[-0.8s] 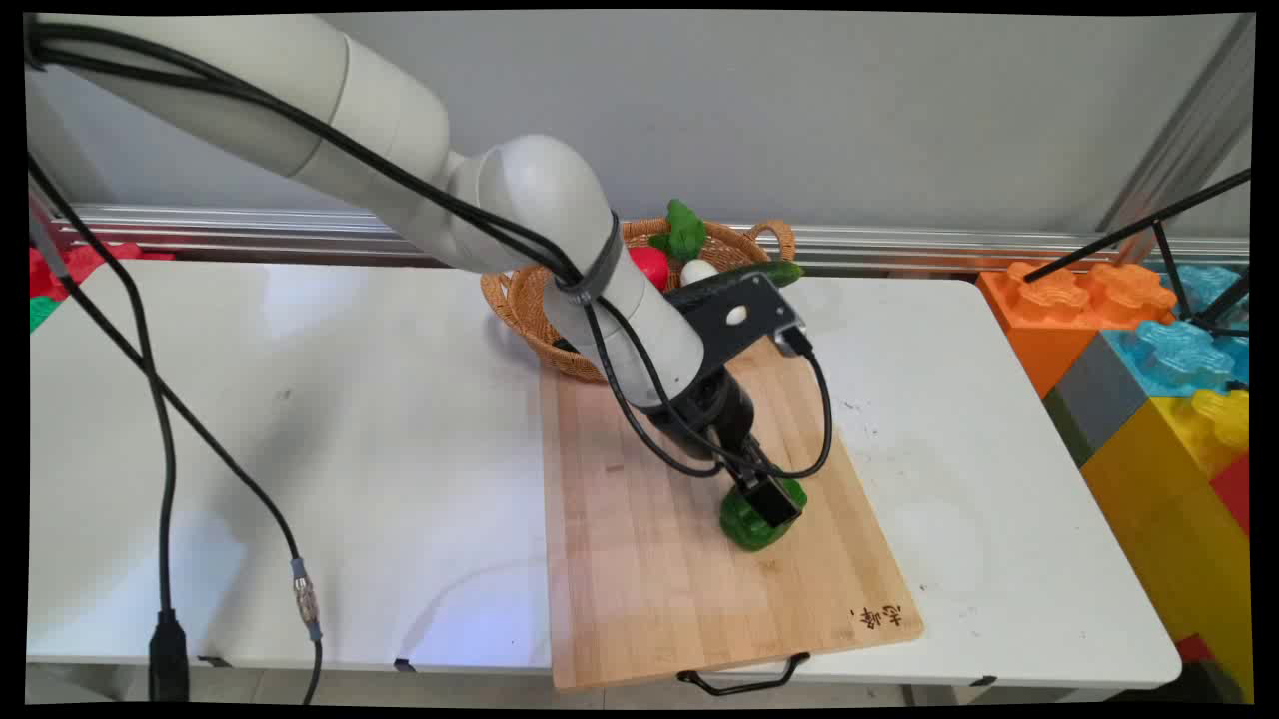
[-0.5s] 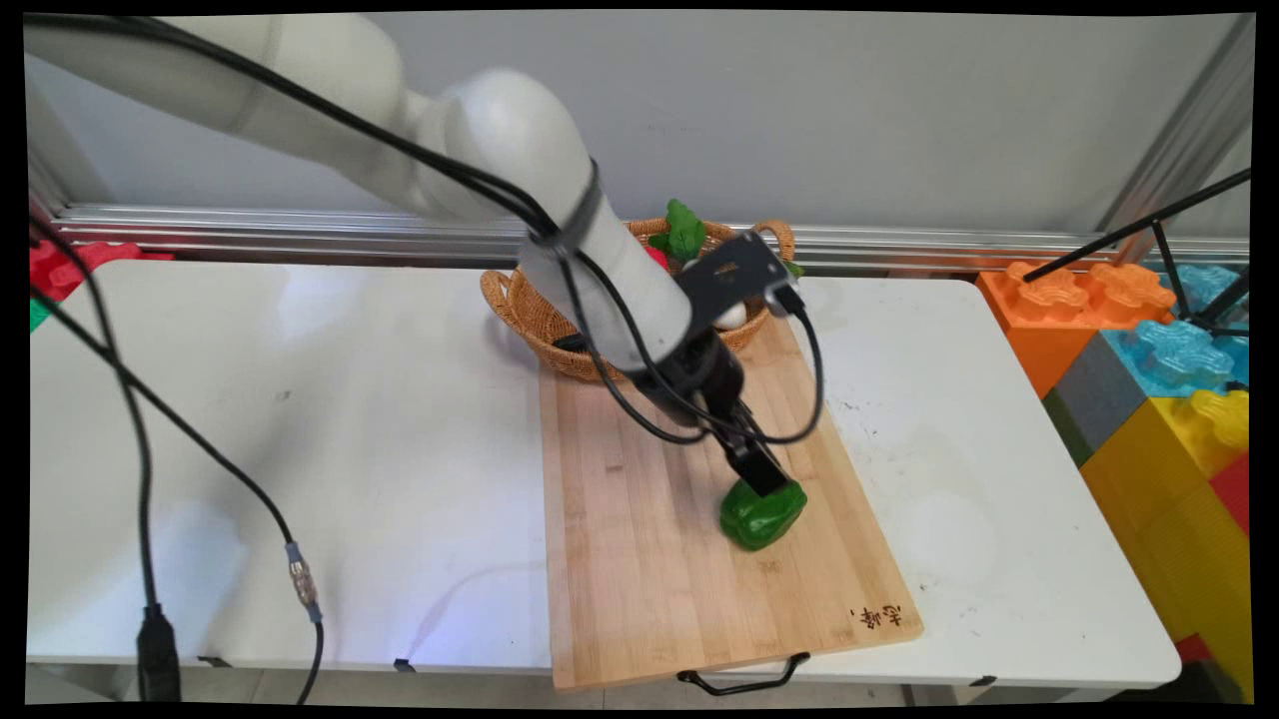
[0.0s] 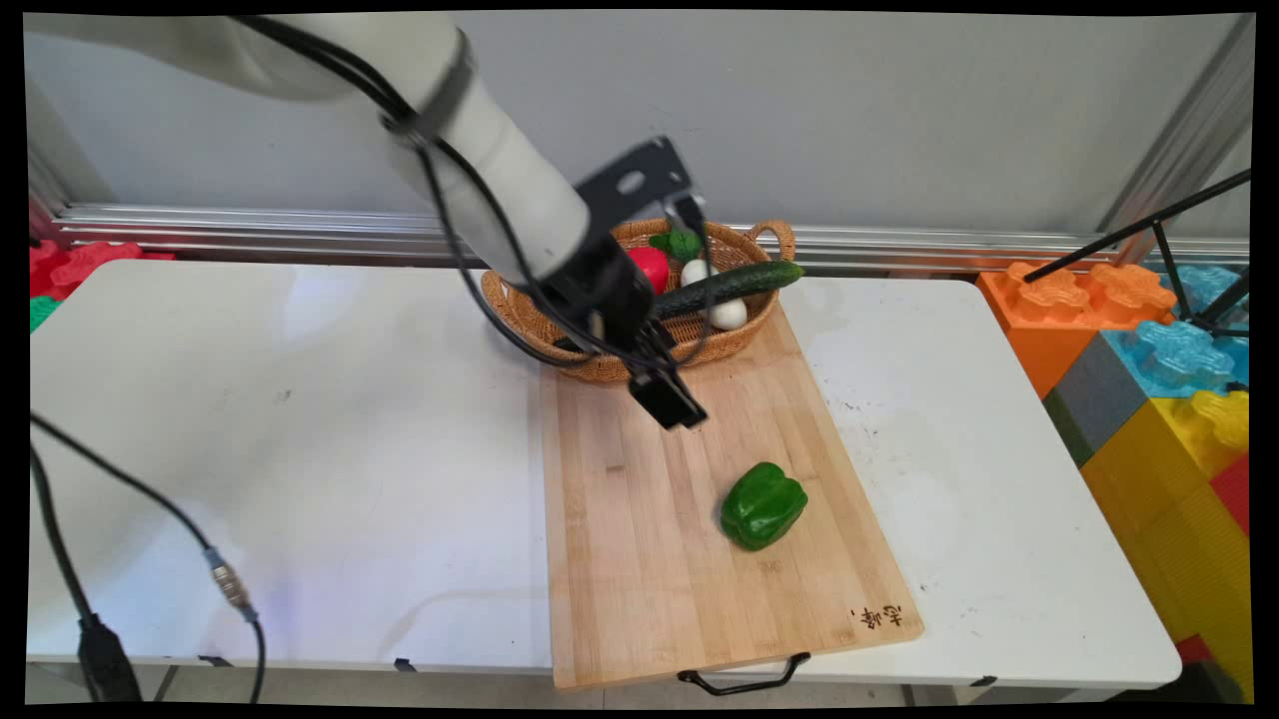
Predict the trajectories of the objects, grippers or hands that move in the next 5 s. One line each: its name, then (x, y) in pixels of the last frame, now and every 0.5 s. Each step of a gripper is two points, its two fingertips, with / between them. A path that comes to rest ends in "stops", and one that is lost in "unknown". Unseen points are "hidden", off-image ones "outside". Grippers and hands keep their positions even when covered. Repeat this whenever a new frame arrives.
yellow-brown potato: hidden (594, 296) (594, 296) (594, 296) (594, 296) (594, 296) (594, 296) (594, 296) (594, 293) (596, 283) (608, 265)
black robot gripper: (677, 425)/(699, 415) (569, 362)/(596, 357) (544, 323)/(571, 317) (538, 298)/(563, 292) (563, 300)/(583, 294) (593, 307)/(606, 299) (600, 304)/(611, 295) (607, 302)/(616, 291) (611, 298)/(619, 286) (610, 293)/(617, 280) (620, 280)/(626, 267)

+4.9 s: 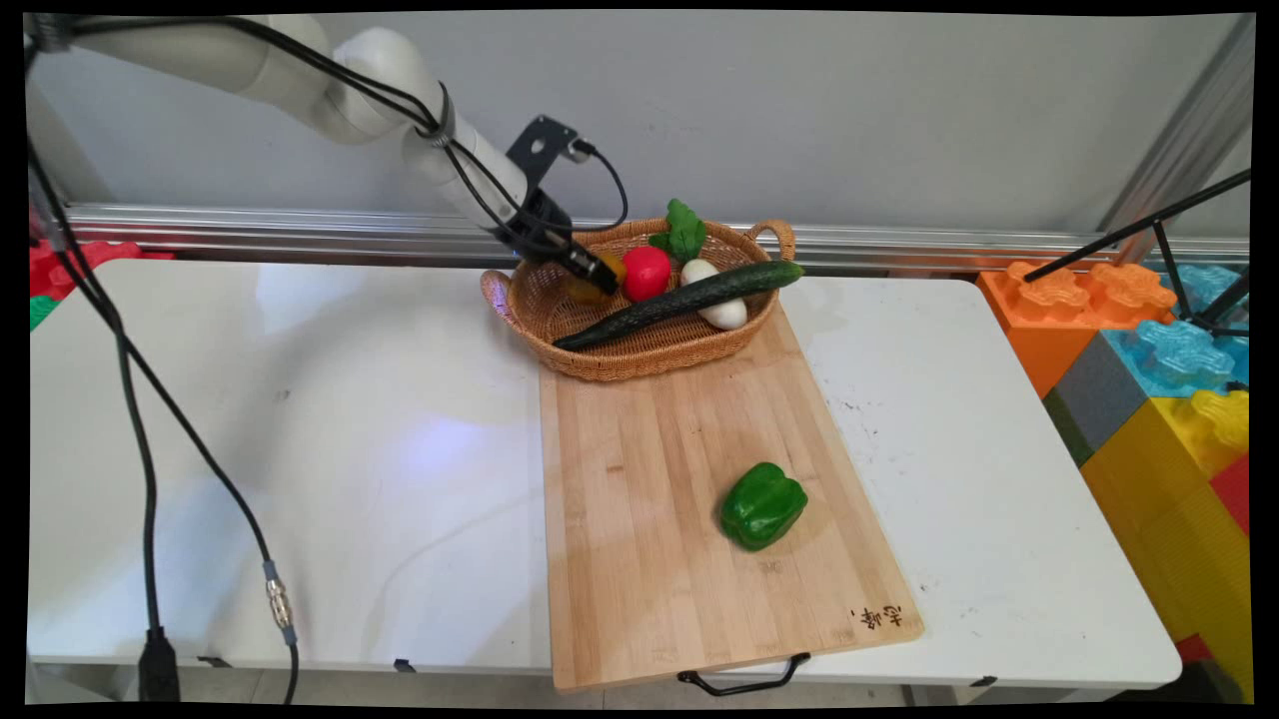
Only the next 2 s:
yellow-brown potato: (598, 276) (638, 235) (669, 279) (692, 364) (671, 437)
black robot gripper: (610, 290)/(616, 276) (647, 255)/(656, 243) (671, 303)/(685, 292) (686, 391)/(706, 381) (665, 465)/(685, 455)

